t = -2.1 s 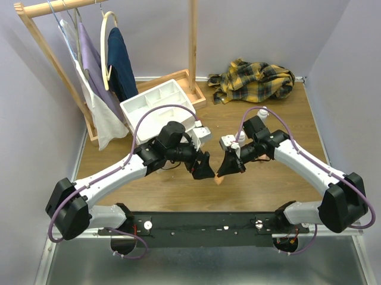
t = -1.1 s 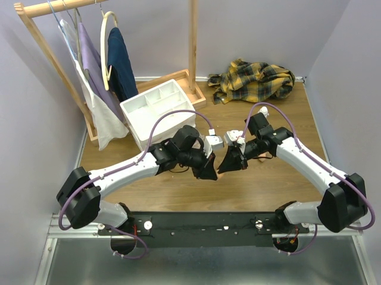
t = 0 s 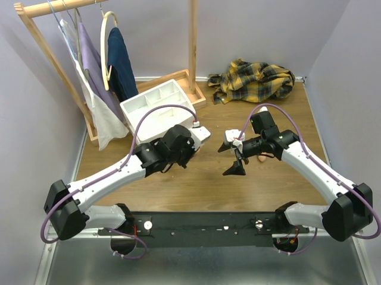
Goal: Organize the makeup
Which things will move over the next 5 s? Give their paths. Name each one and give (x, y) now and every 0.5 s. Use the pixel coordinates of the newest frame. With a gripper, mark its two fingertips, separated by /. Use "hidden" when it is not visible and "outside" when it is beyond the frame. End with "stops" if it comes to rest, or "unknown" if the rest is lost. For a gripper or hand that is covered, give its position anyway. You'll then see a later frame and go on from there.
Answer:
robot's left gripper: (192, 155)/(192, 156) (181, 145)/(181, 145) (175, 141)/(176, 142) (175, 147)/(175, 147) (172, 146)/(177, 150) (171, 145)/(178, 151) (175, 147)/(175, 147) (172, 149)/(172, 149) (168, 152)/(168, 152) (168, 154)/(168, 154) (163, 152)/(163, 152)

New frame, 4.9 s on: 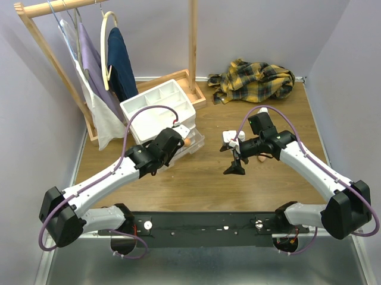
robot's left gripper: (165, 152)/(165, 152) (156, 148)/(157, 148) (154, 145)/(158, 147) (149, 139)/(169, 149) (152, 140)/(172, 151) (153, 141)/(172, 151) (154, 141)/(173, 151) (154, 141)/(173, 152) (154, 141)/(173, 152) (155, 141)/(174, 152) (158, 142)/(176, 154)
robot's right gripper: (223, 172)/(220, 151) (224, 172)/(220, 151) (225, 170)/(222, 149) (231, 158)/(235, 138) (238, 152)/(244, 133) (245, 143)/(256, 127) (256, 139)/(269, 128) (259, 146)/(265, 143) (260, 150)/(263, 148) (260, 152)/(261, 151) (256, 154)/(256, 154)

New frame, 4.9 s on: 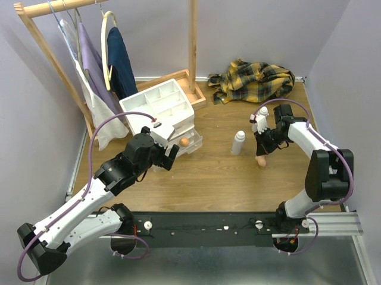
pink gourd-shaped makeup sponge: (261, 160) (254, 160) (247, 160) (244, 160) (245, 159) (245, 160) (225, 159) hidden hidden hidden (176, 141)
robot's left gripper: (157, 142)/(175, 153) (160, 142)/(178, 154) (188, 151)/(201, 163) (217, 158)/(229, 169) (237, 156)/(247, 164) (242, 161)/(242, 161) (226, 160)/(226, 160) (189, 155)/(189, 155) (175, 147)/(175, 147) stops
robot's right gripper: (257, 154)/(257, 154) (253, 153)/(253, 153) (244, 155)/(244, 155) (242, 153)/(242, 153) (242, 152)/(242, 152) (242, 152)/(242, 152) (243, 161)/(240, 143) (243, 160)/(244, 141) (243, 154)/(246, 136) stops

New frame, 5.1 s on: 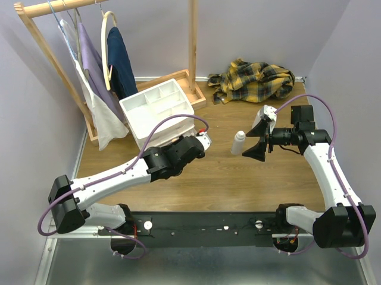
robot's left gripper: (172, 146)/(172, 146) (171, 144)/(172, 146) (166, 139)/(174, 149) (163, 134)/(179, 149) (168, 135)/(184, 151) (172, 137)/(187, 153) (174, 138)/(190, 154) (180, 142)/(194, 159) (186, 147)/(198, 165) (191, 153)/(200, 170) (192, 160)/(199, 173)

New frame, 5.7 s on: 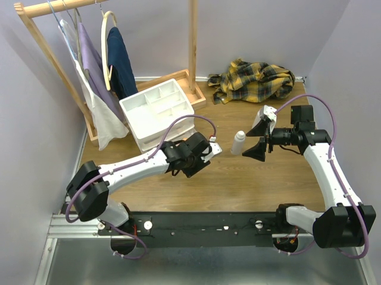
white makeup organizer: (158, 121) (158, 121) (158, 121) (158, 121) (158, 121) (158, 121) (158, 121) (159, 120) (162, 118) (165, 122) (168, 125)
clear plastic drawer: (174, 149) (171, 144) (167, 139) (167, 139) (167, 139) (167, 139) (167, 139) (168, 139) (169, 137) (170, 143) (174, 147)
robot's left gripper: (189, 164)/(194, 172) (175, 149)/(186, 164) (170, 142)/(184, 157) (172, 136)/(189, 150) (163, 148)/(182, 155) (154, 145)/(174, 148) (133, 133)/(155, 128) (129, 128)/(140, 125) (134, 122)/(135, 122) (137, 123)/(138, 122) (139, 126)/(140, 126)
robot's right gripper: (243, 153)/(246, 135) (243, 153)/(246, 135) (243, 153)/(246, 135) (243, 153)/(246, 135) (243, 153)/(246, 135) (243, 154)/(246, 135) (243, 154)/(246, 136) (243, 154)/(246, 136) (242, 155)/(245, 137) (240, 156)/(243, 138) (221, 159)/(220, 141)

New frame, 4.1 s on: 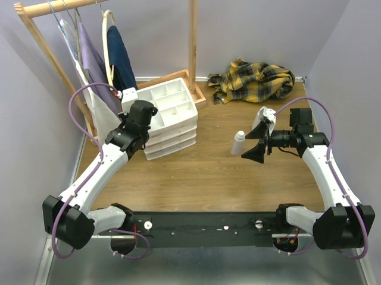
peach teardrop makeup sponge: hidden hidden hidden (159, 154) (162, 152) (165, 148) (164, 144) (163, 142) (164, 143) (162, 143) (156, 148)
white makeup organizer: (163, 118) (166, 123) (168, 126) (169, 124) (169, 120) (167, 116) (163, 112) (161, 110) (162, 111) (162, 113) (160, 118)
clear plastic drawer: (170, 137) (170, 144) (174, 147) (176, 146) (178, 141) (180, 135) (179, 128) (178, 124) (178, 124) (177, 125) (173, 132)
robot's left gripper: (135, 121)/(136, 121) (137, 124)/(138, 124) (140, 126)/(141, 126) (139, 128)/(140, 128) (138, 127)/(139, 127) (137, 128)/(138, 127) (132, 127)/(133, 126) (130, 126)/(130, 125) (132, 129)/(132, 128) (129, 127)/(130, 126) (126, 125)/(127, 124)
robot's right gripper: (242, 155)/(245, 137) (238, 157)/(240, 139) (216, 161)/(214, 143) (203, 163)/(201, 146) (201, 163)/(198, 146) (194, 155)/(195, 141) (190, 145)/(194, 136) (184, 142)/(189, 136) (184, 140)/(187, 136) (187, 141)/(187, 141) (191, 148)/(192, 147)

